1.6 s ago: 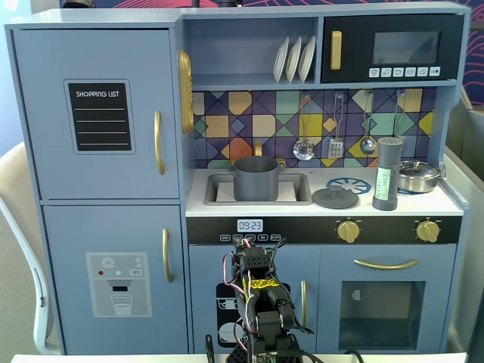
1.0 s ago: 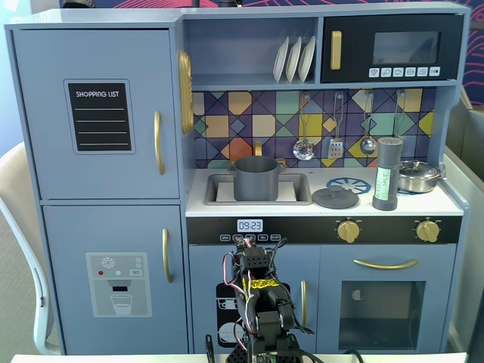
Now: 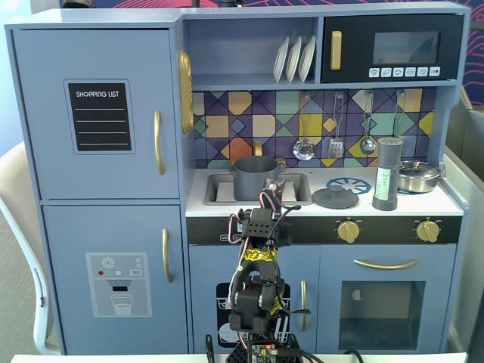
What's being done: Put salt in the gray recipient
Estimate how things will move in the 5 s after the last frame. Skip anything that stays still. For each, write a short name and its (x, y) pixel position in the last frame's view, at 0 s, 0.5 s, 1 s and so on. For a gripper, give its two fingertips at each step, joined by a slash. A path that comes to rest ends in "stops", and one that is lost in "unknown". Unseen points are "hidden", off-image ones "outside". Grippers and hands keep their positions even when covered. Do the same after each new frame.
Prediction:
gray salt shaker with green label: (387, 174) (387, 174) (387, 174) (387, 174) (387, 174) (387, 174) (388, 174) (389, 174) (387, 173) (368, 153) (328, 130)
black robot gripper: (270, 212)/(279, 213) (298, 196)/(318, 197) (326, 179)/(357, 182) (342, 178)/(375, 180) (356, 180)/(387, 182) (369, 182)/(400, 183) (374, 179)/(404, 181) (377, 178)/(406, 180) (375, 176)/(405, 178) (356, 156)/(384, 160) (317, 135)/(342, 139)

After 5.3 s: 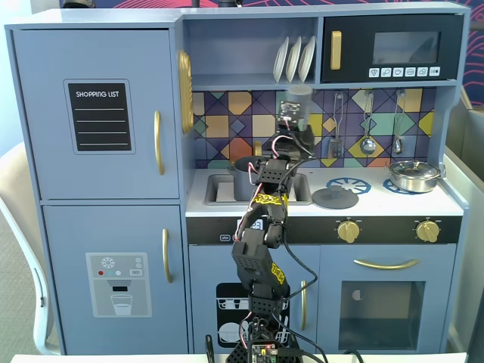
gray salt shaker with green label: (298, 122) (260, 117) (244, 117) (235, 120) (232, 124) (240, 130) (244, 132) (244, 132) (245, 130) (243, 123) (254, 117)
black robot gripper: (286, 128)/(312, 131) (247, 119)/(272, 125) (234, 115)/(253, 127) (228, 112)/(239, 131) (230, 113)/(231, 135) (243, 119)/(232, 138) (249, 121)/(232, 138) (250, 121)/(232, 136) (251, 119)/(233, 136) (244, 113)/(237, 133) (247, 110)/(259, 129)

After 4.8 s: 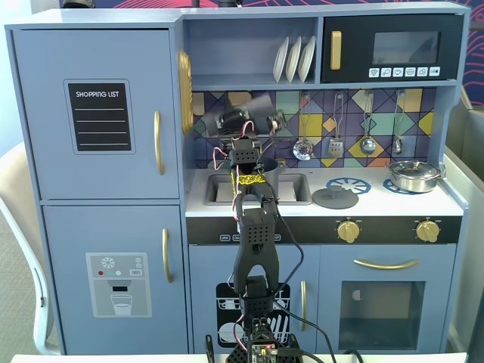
gray salt shaker with green label: (239, 116) (276, 119) (313, 123) (366, 133) (379, 153) (384, 164) (383, 170) stops
black robot gripper: (234, 107)/(242, 129) (268, 115)/(285, 129) (302, 124)/(328, 129) (354, 138)/(383, 141) (366, 157)/(395, 160) (371, 167)/(399, 170) (371, 172)/(399, 175) (370, 176)/(399, 180) (366, 178)/(395, 183) (345, 172)/(372, 177) (293, 183)/(311, 185)

